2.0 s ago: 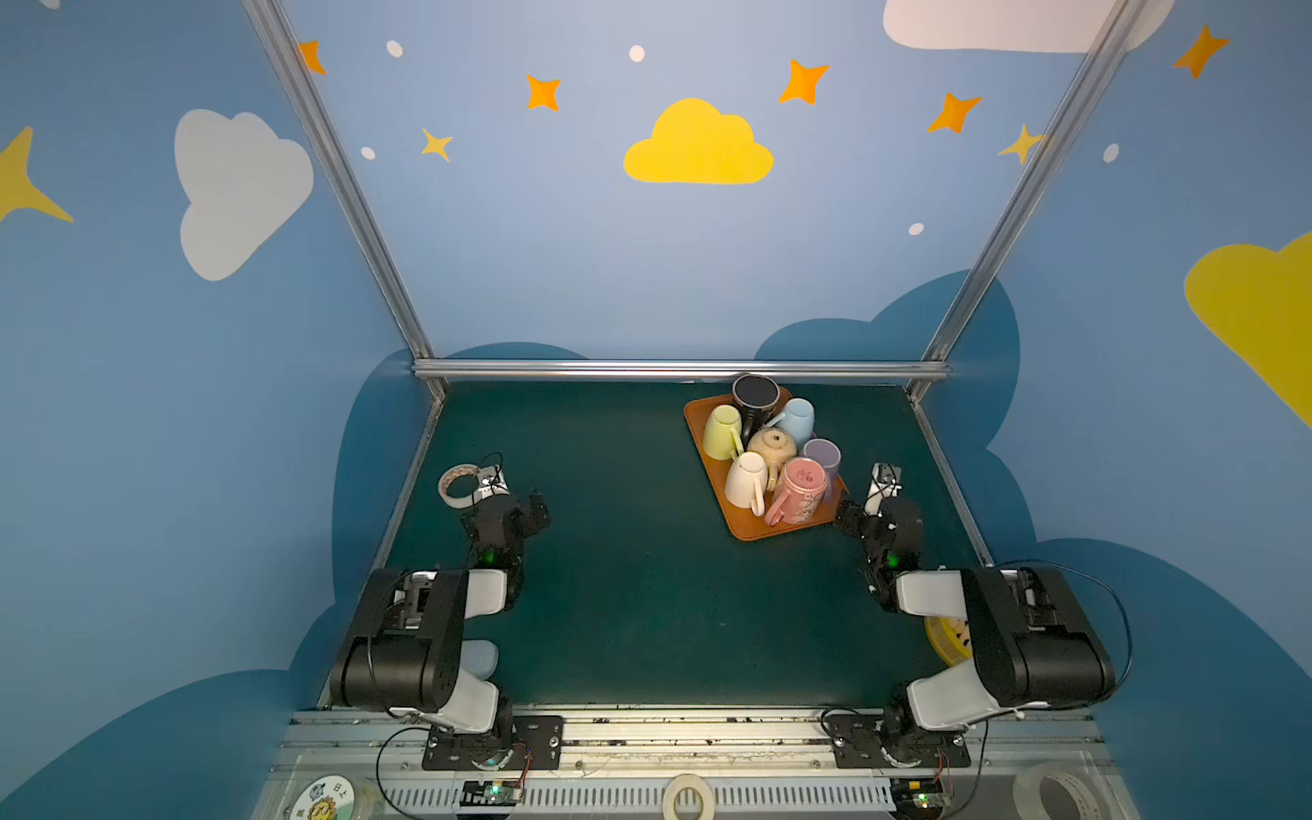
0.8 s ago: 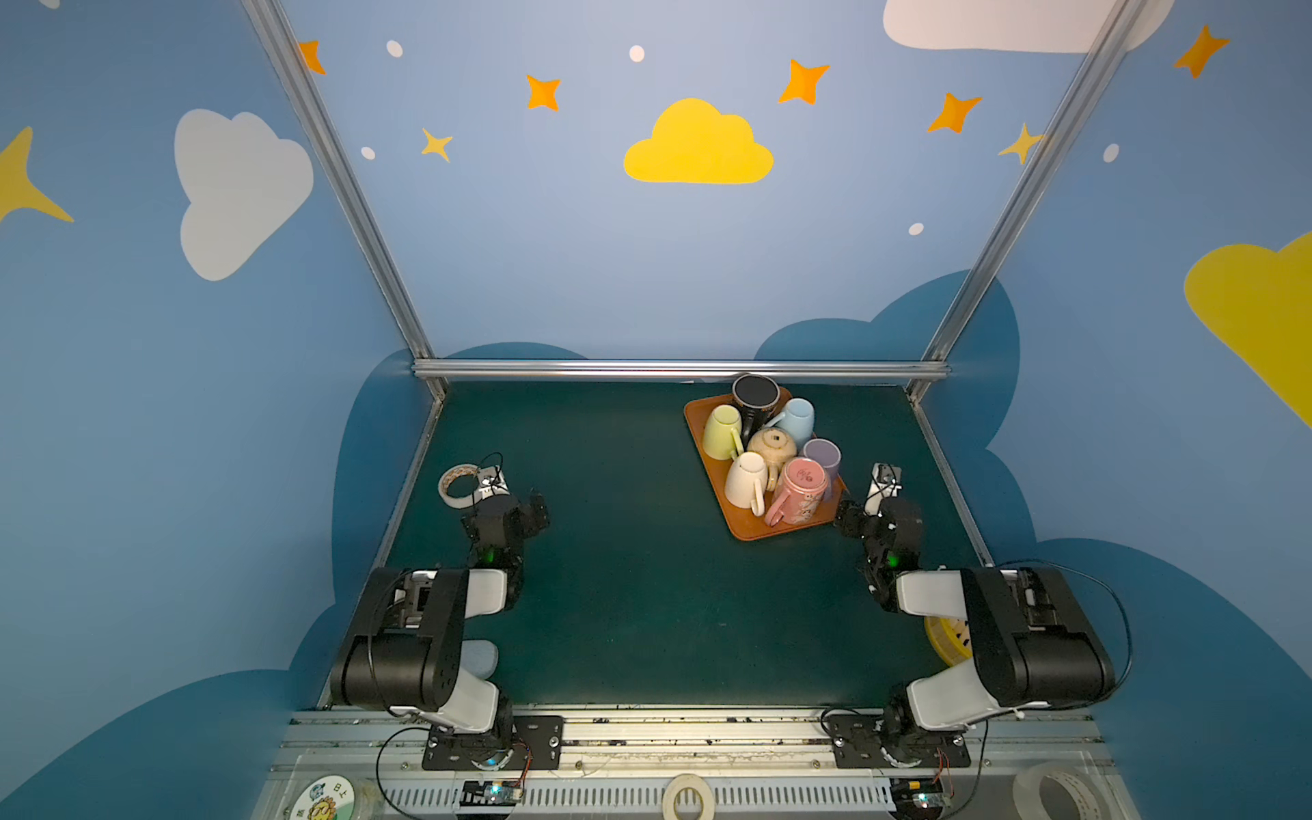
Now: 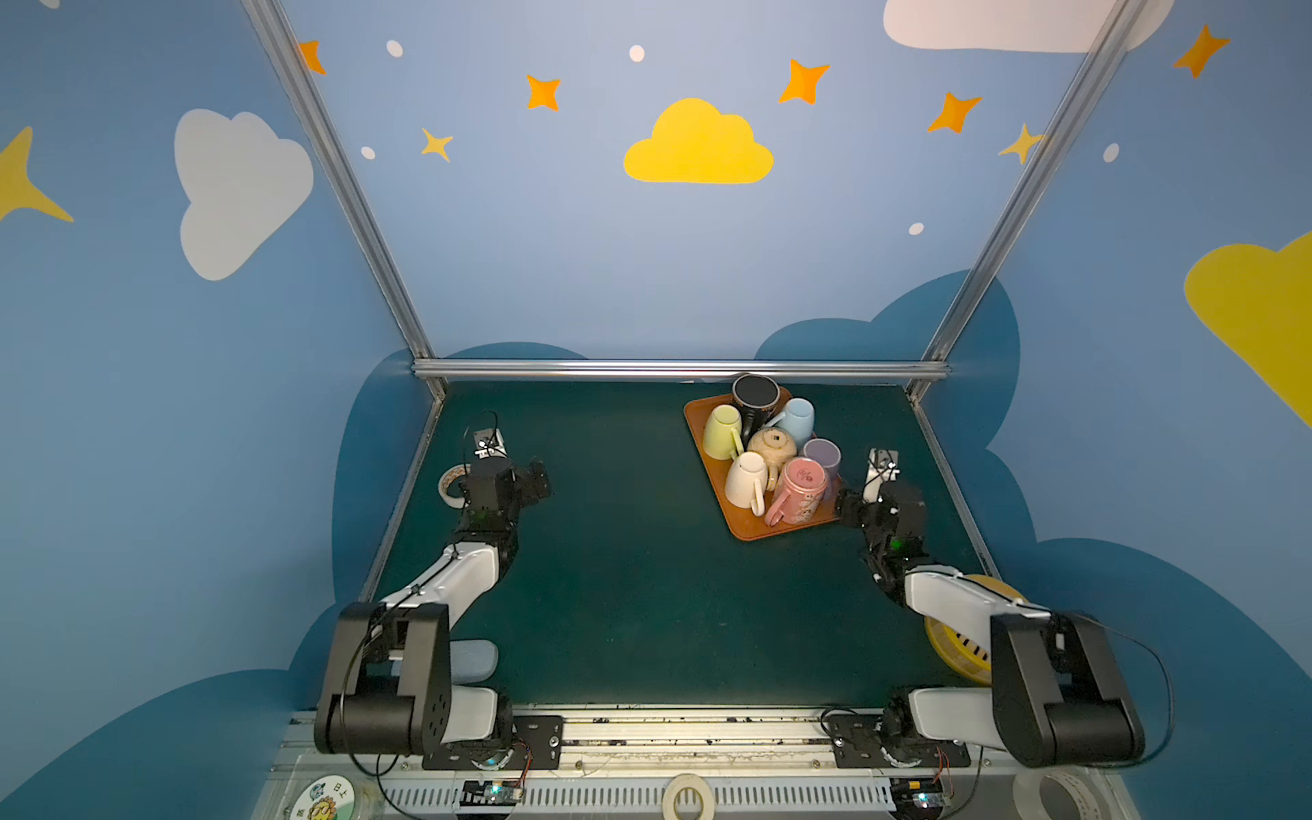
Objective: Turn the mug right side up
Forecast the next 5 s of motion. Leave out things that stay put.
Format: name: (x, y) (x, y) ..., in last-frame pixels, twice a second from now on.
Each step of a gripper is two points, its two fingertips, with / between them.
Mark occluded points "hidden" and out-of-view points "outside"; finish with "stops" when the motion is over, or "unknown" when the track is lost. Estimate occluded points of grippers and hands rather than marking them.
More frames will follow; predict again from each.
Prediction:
orange-brown tray: (767, 465) (767, 465) (767, 465) (767, 465) (767, 465) (767, 465) (767, 465) (767, 465) (765, 467) (743, 482) (719, 509)
pink patterned mug: (800, 490) (800, 490) (800, 490) (800, 490) (800, 490) (800, 490) (800, 490) (800, 490) (796, 492) (774, 510) (753, 538)
black mug: (754, 402) (754, 402) (754, 402) (754, 402) (754, 402) (754, 402) (754, 402) (754, 402) (749, 406) (721, 421) (693, 445)
light green mug: (724, 433) (724, 433) (724, 433) (724, 433) (724, 433) (724, 433) (724, 433) (724, 433) (718, 434) (693, 452) (667, 483)
light blue mug: (793, 422) (793, 422) (793, 422) (793, 422) (793, 422) (793, 422) (793, 422) (793, 422) (788, 424) (761, 437) (736, 460)
purple mug: (820, 463) (820, 463) (820, 463) (820, 463) (820, 463) (820, 463) (820, 463) (820, 463) (816, 463) (793, 480) (769, 505)
white mug: (746, 482) (746, 482) (746, 482) (746, 482) (746, 482) (746, 482) (746, 482) (746, 482) (744, 484) (721, 504) (697, 538)
beige teapot: (771, 451) (771, 451) (771, 451) (771, 451) (771, 451) (771, 451) (771, 451) (771, 451) (767, 453) (742, 471) (719, 498)
left gripper: (492, 465)/(539, 465) (561, 406)/(590, 406) (652, 414)/(668, 417) (684, 416)/(696, 424) (694, 420)/(703, 431) (698, 424)/(705, 436) (701, 428)/(705, 439) (701, 430)/(705, 439) (693, 436)/(697, 444) (668, 457)/(672, 467) (642, 489)/(646, 499)
right gripper: (840, 488)/(884, 488) (889, 472)/(914, 450) (880, 500)/(876, 480) (860, 511)/(853, 495) (850, 511)/(844, 498) (849, 509)/(844, 498) (851, 508)/(846, 502) (851, 506)/(849, 500) (849, 506)/(847, 500) (828, 521)/(826, 514) (807, 546)/(805, 538)

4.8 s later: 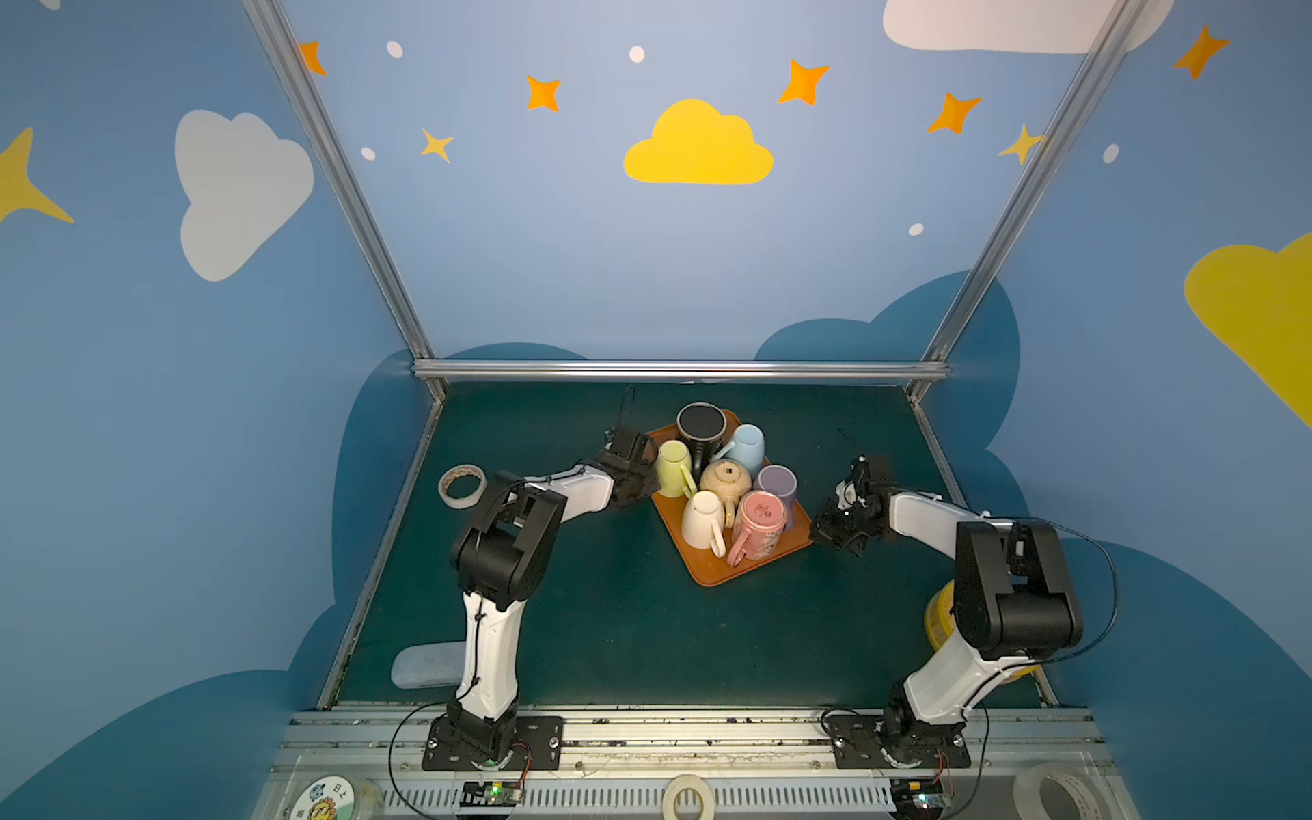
orange-brown tray: (728, 496) (700, 534) (685, 554) stops
pink patterned mug: (758, 525) (743, 566) (737, 584) stops
black mug: (701, 433) (675, 468) (656, 489) stops
light green mug: (674, 469) (652, 510) (638, 535) (634, 541) stops
light blue mug: (744, 449) (720, 481) (704, 496) stops
purple mug: (775, 494) (756, 528) (746, 542) stops
white mug: (703, 523) (684, 567) (677, 591) stops
beige teapot: (726, 486) (705, 523) (693, 542) stops
left gripper: (650, 474)/(654, 484) (628, 520)/(632, 530) (617, 549)/(621, 559) (617, 552)/(621, 567) (609, 542)/(619, 562) (613, 535)/(629, 558) (697, 564)/(695, 601) (752, 574)/(734, 613) (757, 584)/(734, 620) (760, 594)/(734, 625) (756, 599)/(734, 625)
right gripper: (812, 535)/(810, 527) (798, 568)/(796, 559) (791, 581)/(788, 572) (784, 584)/(784, 572) (790, 571)/(791, 552) (800, 560)/(802, 535) (800, 572)/(802, 547) (795, 580)/(800, 558) stops

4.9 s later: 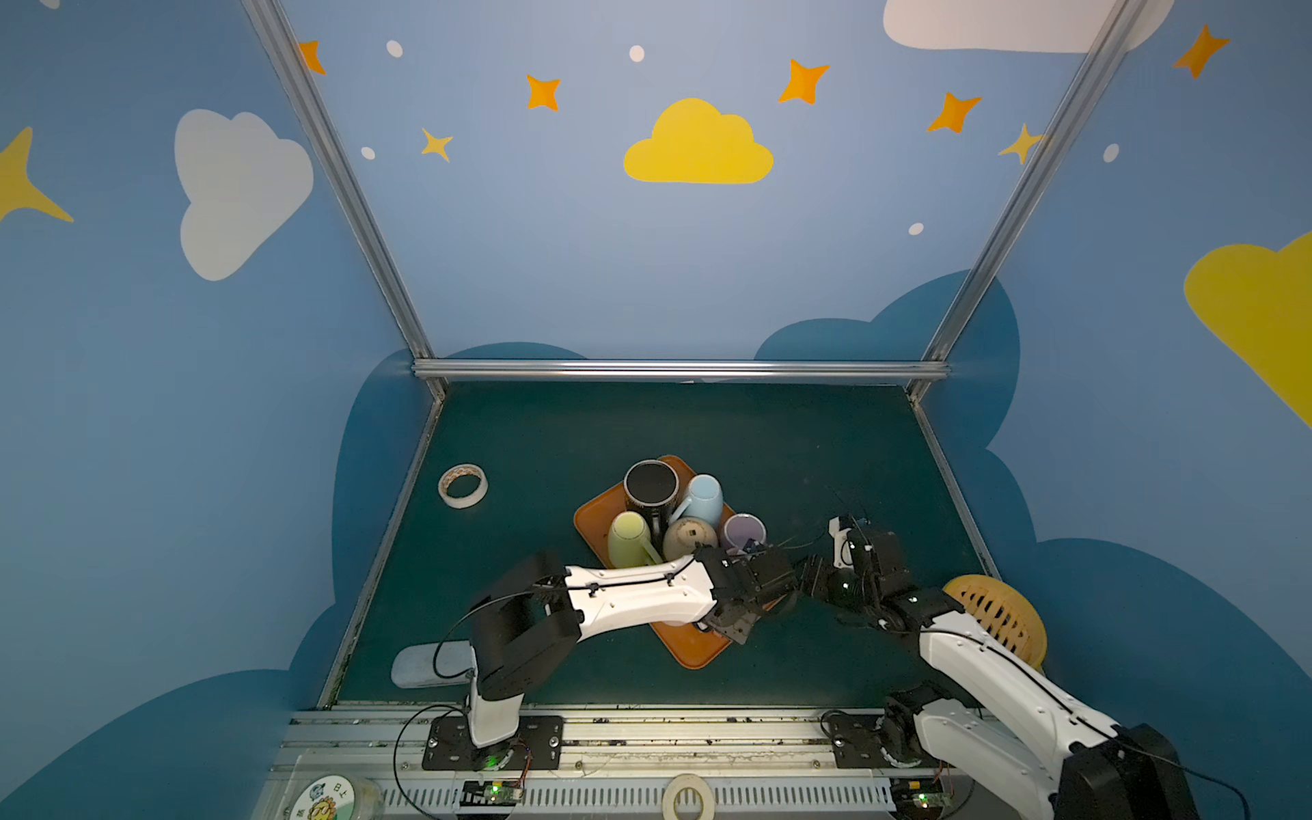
pink patterned mug: (736, 588) (735, 586) (734, 585) (728, 570) (717, 549) (703, 526) (693, 509) (691, 461) (689, 418) (685, 394) (682, 378)
left gripper: (756, 599)/(734, 625) (752, 600)/(732, 623) (747, 600)/(730, 622) (736, 586)/(723, 608) (721, 564)/(712, 586) (709, 540)/(704, 562) (704, 522)/(699, 543) (699, 478)/(701, 495) (698, 434)/(704, 449) (700, 402)/(705, 418) (700, 382)/(704, 398)
right gripper: (795, 586)/(800, 564) (791, 585)/(795, 564) (786, 584)/(790, 564) (781, 580)/(785, 561) (779, 575)/(781, 556) (777, 571)/(777, 552) (771, 566)/(772, 549) (771, 556)/(774, 539) (756, 521)/(759, 503) (727, 469)/(729, 452) (708, 435)/(711, 418)

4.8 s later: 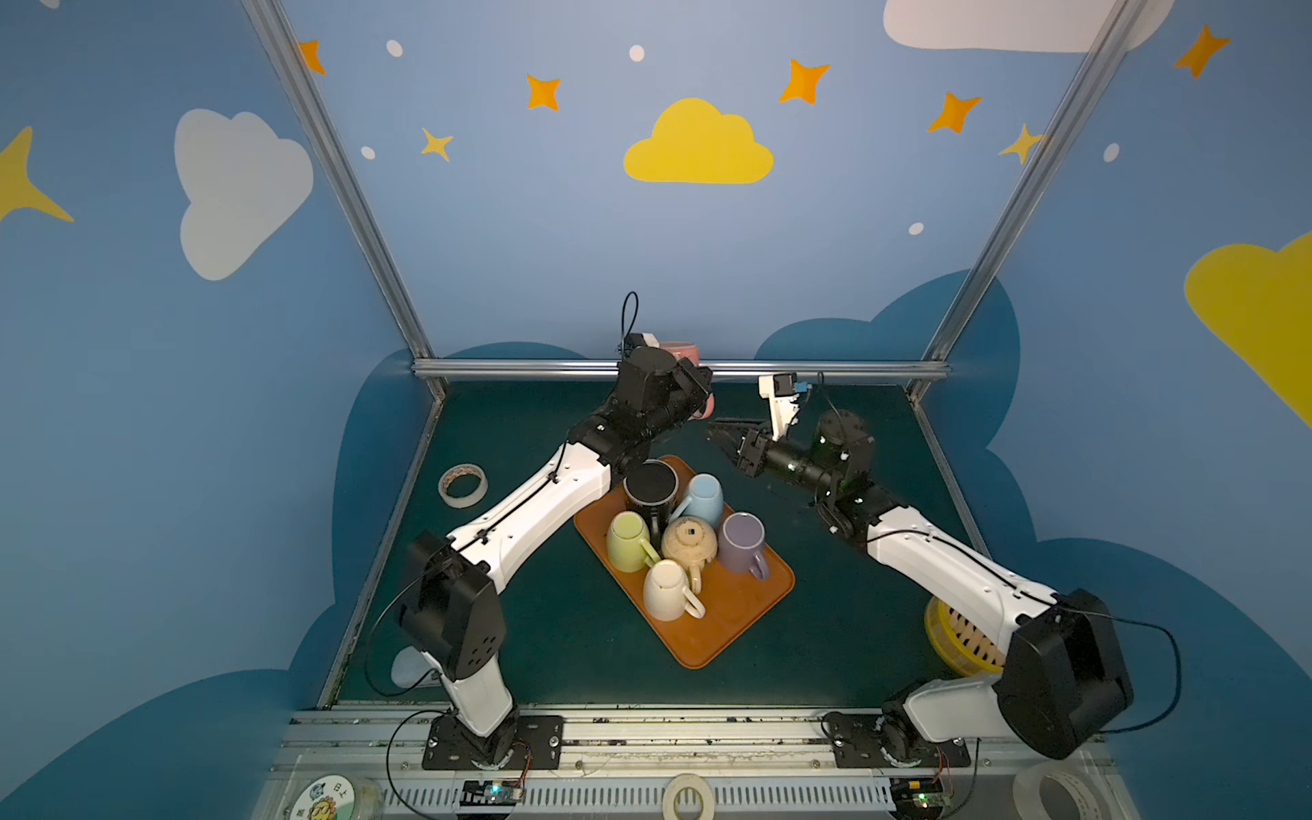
pink patterned mug: (683, 379) (680, 376) (677, 372) (676, 371) (675, 366) (674, 367) (671, 371) (674, 398) (690, 428) (695, 443) (693, 432)
left gripper: (701, 383)/(705, 400) (699, 380)/(703, 396) (696, 377)/(700, 393) (695, 375)/(699, 391) (693, 370)/(697, 386) (693, 371)/(697, 387) (689, 375)/(693, 391) (692, 402)/(696, 418) (705, 422)/(709, 438) (705, 404)/(708, 424) (693, 378)/(689, 397)
right gripper: (709, 439)/(711, 422) (707, 428)/(710, 412) (704, 418)/(708, 402) (700, 414)/(705, 398) (690, 409)/(696, 396) (685, 404)/(693, 392) (683, 406)/(689, 393) (690, 431)/(696, 419) (707, 452)/(711, 440) (710, 453)/(714, 441) (712, 437)/(715, 426)

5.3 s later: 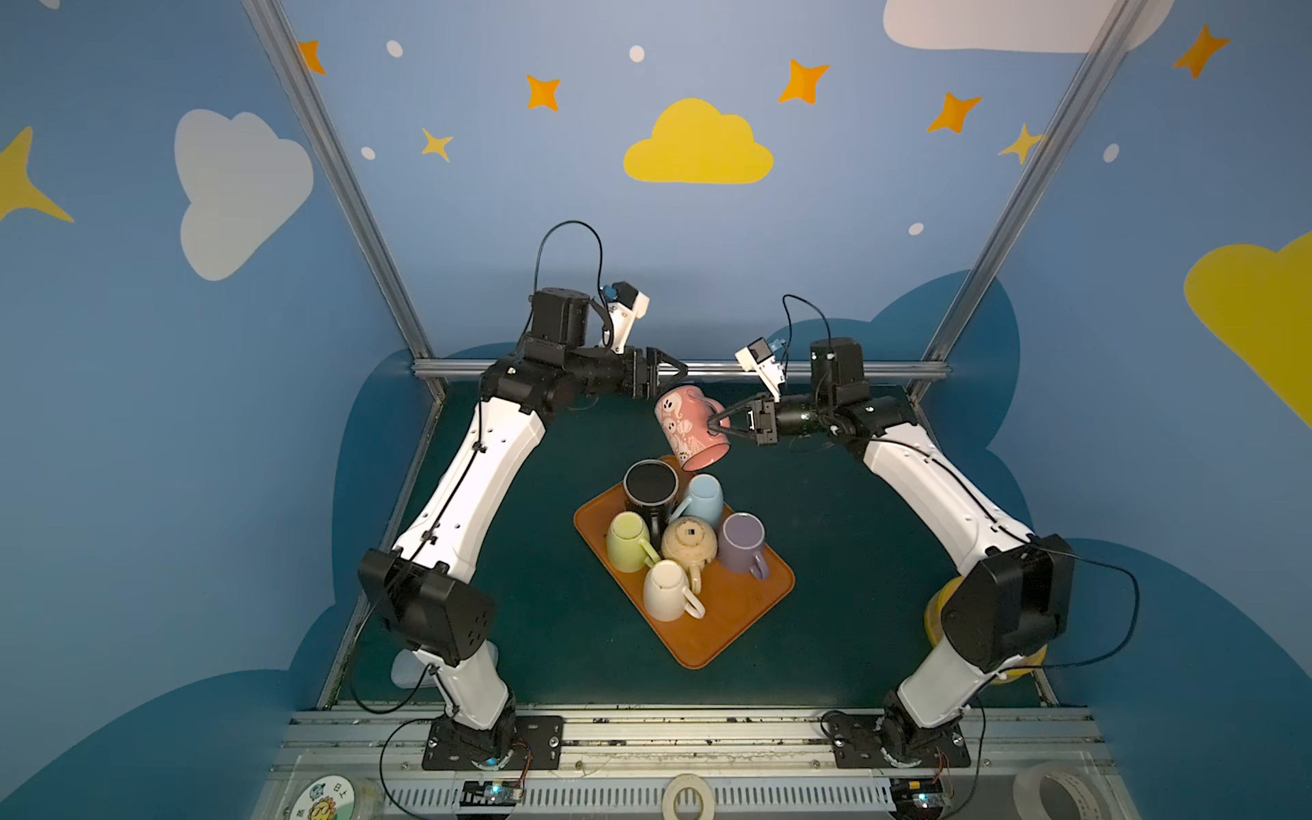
pink patterned mug: (693, 426) (700, 443) (703, 455) (705, 466) (704, 472) (703, 476) (701, 477) (702, 482) (704, 486) (686, 463) (648, 432)
left gripper: (687, 365)/(679, 383) (687, 368)/(680, 383) (715, 394)/(711, 418) (728, 424)/(721, 444) (730, 433)/(723, 450) (727, 435)/(721, 448) (723, 436)/(719, 448) (718, 441)/(714, 451) (705, 445)/(701, 454) (674, 432)/(671, 443) (626, 411)/(627, 424)
right gripper: (713, 428)/(715, 418) (724, 439)/(724, 430) (728, 447)/(728, 439) (728, 449)/(728, 440) (728, 449)/(728, 440) (727, 448)/(727, 438) (725, 446)/(725, 433) (721, 444)/(721, 430) (719, 440)/(720, 425) (739, 428)/(740, 413) (763, 419)/(764, 404)

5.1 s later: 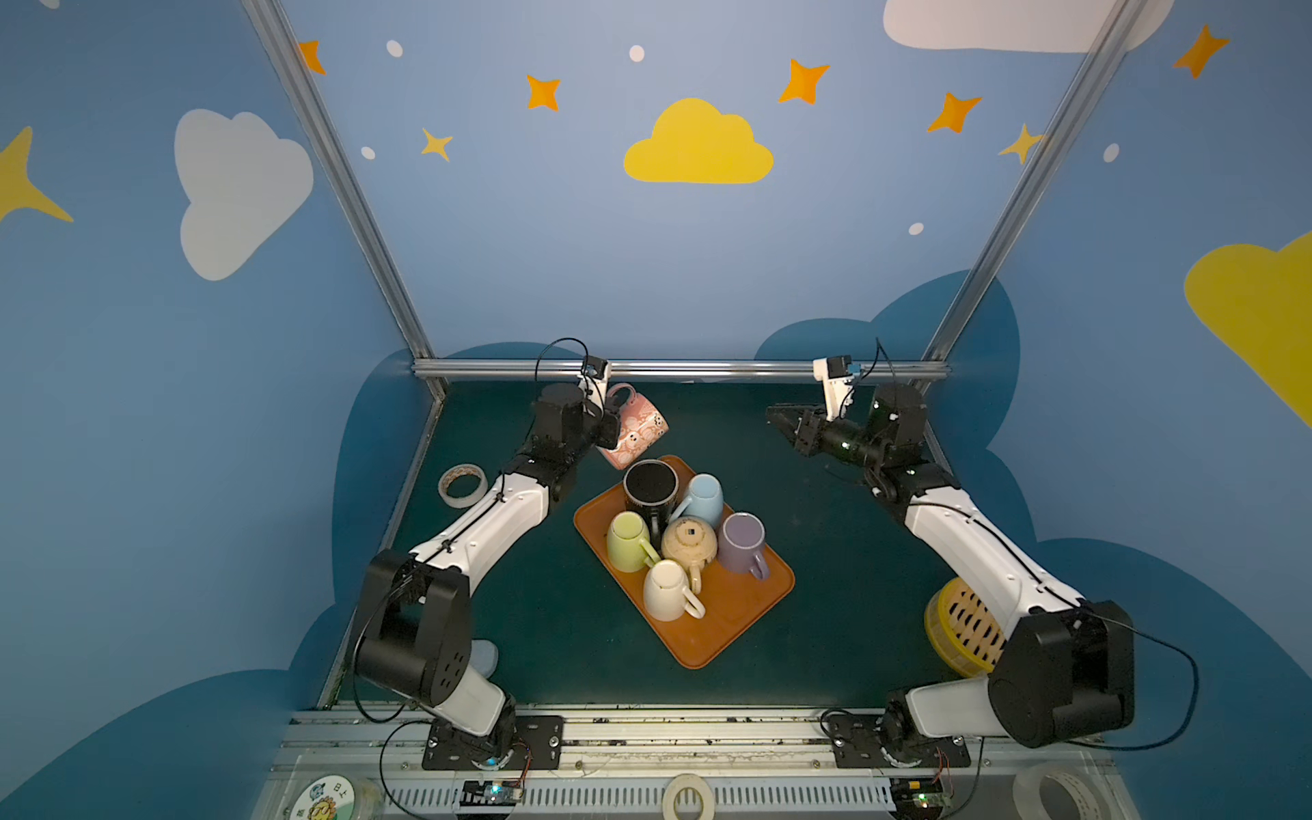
pink patterned mug: (631, 428) (588, 416) (565, 421) (560, 425) stops
left gripper: (611, 408)/(613, 420) (566, 404)/(570, 414) (541, 419)/(548, 426) (532, 422)/(544, 434) (532, 413)/(547, 433) (534, 402)/(550, 427) (537, 390)/(553, 421) (544, 443)/(560, 478) (547, 508)/(562, 543) (547, 524)/(561, 561) (547, 529)/(560, 566)
right gripper: (767, 422)/(769, 408) (746, 437)/(750, 422) (742, 438)/(744, 424) (739, 439)/(741, 424) (738, 449)/(740, 433) (737, 466)/(739, 447) (736, 482)/(738, 461) (722, 564)/(728, 545) (697, 613)/(707, 592) (681, 604)/(693, 587) (670, 601)/(683, 584)

